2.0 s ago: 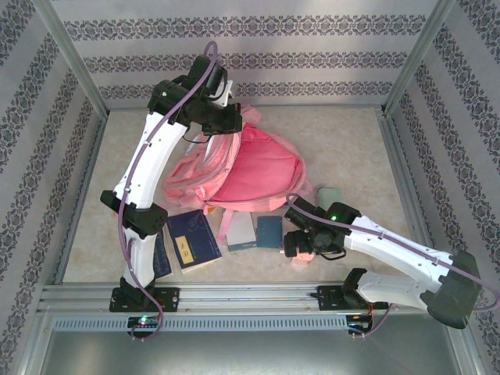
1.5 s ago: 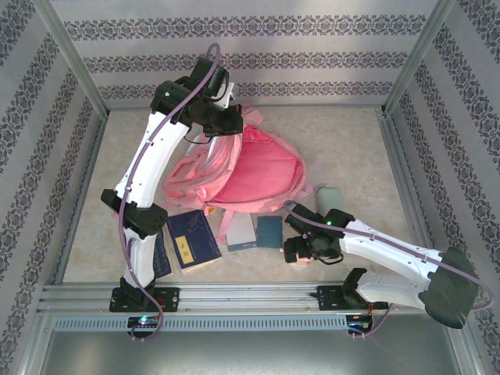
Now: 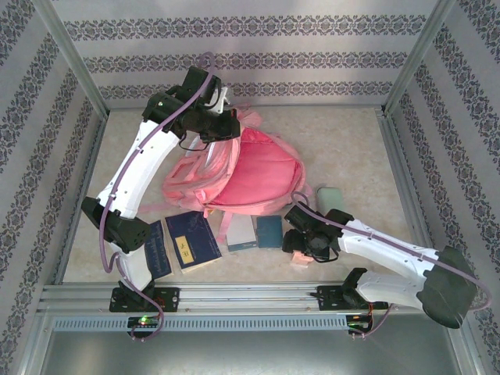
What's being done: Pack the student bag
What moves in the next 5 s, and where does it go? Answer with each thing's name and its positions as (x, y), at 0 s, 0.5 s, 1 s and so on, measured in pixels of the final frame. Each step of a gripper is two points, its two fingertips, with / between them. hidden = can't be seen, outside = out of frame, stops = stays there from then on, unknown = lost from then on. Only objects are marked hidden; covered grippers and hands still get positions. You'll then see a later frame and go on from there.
pink backpack: (235, 168) (235, 166) (236, 168) (237, 169) (237, 168) (234, 165) (231, 162) stops
small pink block: (302, 259) hidden (245, 166) (235, 168) hidden hidden hidden (205, 170) (205, 171) stops
robot's left gripper: (238, 133)/(238, 133) (237, 127)/(237, 127) (238, 129)/(239, 129) (240, 126)/(240, 126) (238, 120)/(238, 120) (233, 119)/(233, 118) (225, 121)/(225, 121) (209, 99)/(210, 99) (209, 111)/(209, 111) (203, 109)/(204, 108) (195, 105)/(195, 105)
robot's right gripper: (290, 247)/(313, 252) (290, 204)/(312, 208) (249, 165)/(268, 171) (229, 154)/(244, 168) (218, 152)/(236, 171) (238, 145)/(266, 153) (297, 156)/(330, 154) (313, 164)/(341, 174) (301, 176)/(322, 190) (295, 167)/(309, 182) (274, 172)/(295, 182)

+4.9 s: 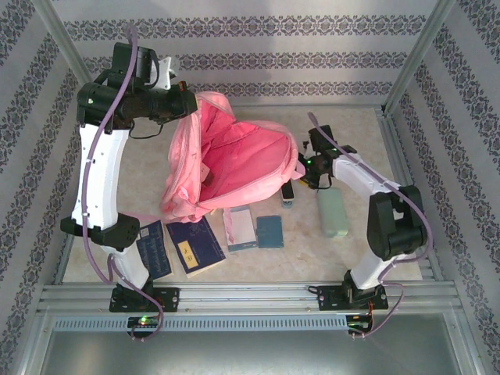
pink backpack: (229, 160) (222, 160) (216, 160) (221, 163) (228, 171) (233, 177) (232, 179) (231, 181) (231, 180) (231, 180) (228, 173)
small pink block: (204, 173) (199, 173) (194, 172) (196, 172) hidden hidden hidden hidden hidden hidden hidden
blue and pink stapler: (287, 192) (287, 192) (293, 189) (298, 182) (287, 173) (267, 169) hidden hidden (219, 174) (219, 174) (215, 171)
robot's left gripper: (196, 105)/(196, 105) (196, 105)/(196, 105) (196, 106)/(196, 105) (203, 108)/(203, 108) (229, 122)/(230, 122) (239, 133)/(240, 133) (234, 136)/(235, 136) (233, 137)/(233, 137) (232, 137)/(233, 137) (233, 141)/(233, 141) (212, 121)/(212, 121)
robot's right gripper: (279, 169)/(299, 181) (276, 186)/(297, 190) (285, 190)/(296, 189) (320, 167)/(331, 171) (319, 123)/(332, 127) (268, 177)/(277, 182) (235, 176)/(243, 183) (219, 149)/(233, 166) (227, 148)/(243, 161) (258, 166)/(271, 169) (299, 177)/(317, 181)

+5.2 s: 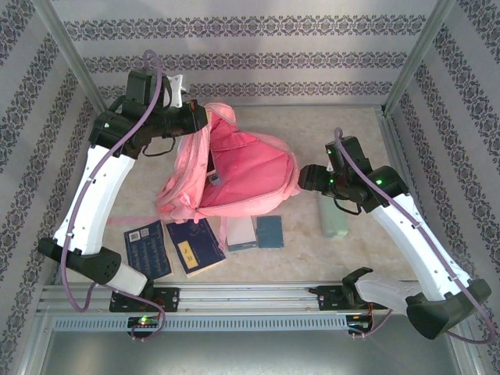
pink backpack: (227, 168) (227, 168) (228, 170) (229, 170) (229, 170) (229, 171) (227, 172) (225, 173) (224, 174) (222, 175) (219, 176)
pale green glasses case: (332, 213) (332, 212) (333, 211) (329, 213) (332, 211) (332, 195) (300, 154) (255, 177) (219, 194) stops
robot's left gripper: (206, 117)/(206, 117) (214, 117)/(214, 117) (218, 121)/(218, 121) (219, 122)/(219, 121) (220, 123)/(220, 123) (220, 123)/(220, 123) (218, 125)/(218, 125) (215, 127)/(215, 127) (217, 129)/(217, 129) stops
robot's right gripper: (305, 179)/(327, 184) (322, 210)/(351, 217) (315, 216)/(341, 227) (315, 221)/(341, 232) (316, 218)/(338, 227) (326, 200)/(350, 208) (272, 164)/(292, 166) (240, 192)/(258, 184) (233, 213)/(239, 188) (216, 199)/(223, 174) (231, 182)/(250, 163)

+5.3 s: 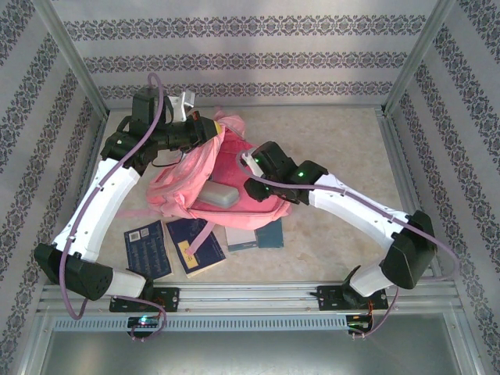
pink backpack: (218, 177) (218, 176) (217, 175) (206, 160) (190, 163) (190, 168) (189, 171) (189, 171) (189, 171) (189, 172) (195, 170)
pale green glasses case: (215, 193) (211, 191) (206, 190) (191, 184) (178, 179) hidden hidden hidden hidden hidden hidden
teal wallet: (270, 232) (270, 232) (270, 232) (270, 232) (270, 232) (270, 232) (267, 230) (261, 230) (257, 230) (259, 230) (285, 209)
robot's left gripper: (220, 130)/(220, 130) (221, 129)/(221, 129) (219, 127)/(219, 127) (186, 108)/(186, 108) (194, 121)/(194, 121) (210, 145)/(211, 144) (219, 154)/(219, 154) (220, 159)/(220, 159) (220, 159)/(220, 159) (220, 160)/(220, 160) (213, 138)/(213, 138)
robot's right gripper: (249, 187)/(255, 183) (233, 200)/(237, 197) (223, 182)/(240, 175) (256, 182)/(272, 175) (269, 209)/(287, 207) (271, 229)/(287, 232) (270, 230)/(279, 232) (269, 229)/(275, 231) (258, 229)/(268, 233) (262, 233)/(267, 235) (285, 211)/(287, 212)

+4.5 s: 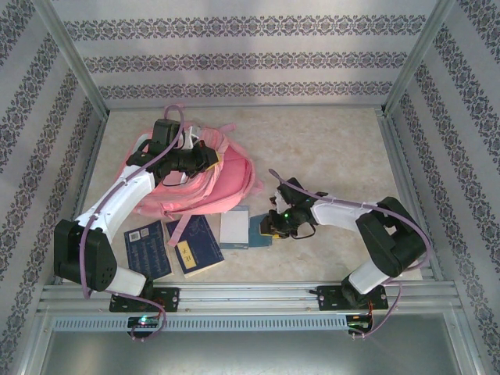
pink backpack: (189, 172) (195, 170) (207, 176) (218, 182) (221, 183) (221, 183) (213, 175) (204, 167) stops
teal wallet: (259, 230) (285, 209) (263, 191) (240, 174) hidden (227, 173) hidden hidden hidden hidden hidden
robot's left gripper: (220, 160)/(220, 160) (213, 138)/(213, 138) (236, 147)/(236, 147) (235, 149)/(235, 149) (235, 146)/(235, 146) (233, 145)/(234, 145) (224, 136)/(224, 136) (218, 125)/(224, 123) (190, 156)/(202, 151) (174, 236)/(183, 229) (178, 252)/(186, 245)
robot's right gripper: (261, 233)/(267, 235) (284, 212)/(287, 213) (277, 182)/(280, 183) (244, 176)/(246, 178) (221, 157)/(226, 167) (224, 151)/(231, 166) (237, 158)/(249, 167) (262, 196)/(277, 200) (252, 221)/(268, 218) (215, 240)/(227, 235) (207, 239)/(216, 237)

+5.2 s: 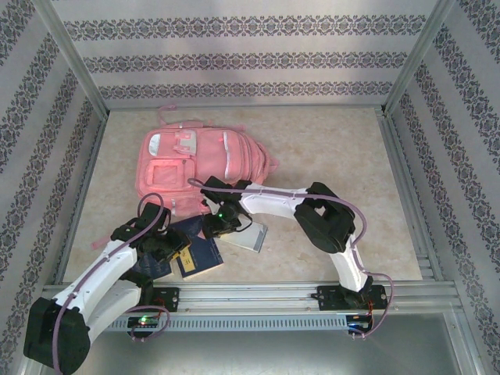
white and grey notepad: (243, 233) (263, 224) stops
navy book with yellow label: (196, 246) (195, 246) (195, 246) (196, 246) (198, 245) (198, 245) (203, 241) (210, 237) (216, 234) (234, 201) (243, 175)
robot's left gripper: (180, 252)/(188, 245) (179, 245)/(187, 239) (173, 247)/(182, 241) (175, 256)/(183, 250) (179, 253)/(186, 249) (180, 253)/(186, 249) (180, 254)/(187, 250) (181, 254)/(187, 249) (186, 241)/(194, 234) (199, 207)/(210, 198) (224, 177)/(232, 167)
robot's right gripper: (210, 236)/(219, 234) (230, 227)/(240, 225) (204, 232)/(213, 230) (205, 237)/(214, 235) (203, 239)/(212, 238) (212, 235)/(221, 233) (208, 241)/(217, 239) (205, 243)/(210, 243) (224, 238)/(226, 238) (242, 212)/(244, 212) (249, 188)/(250, 188)

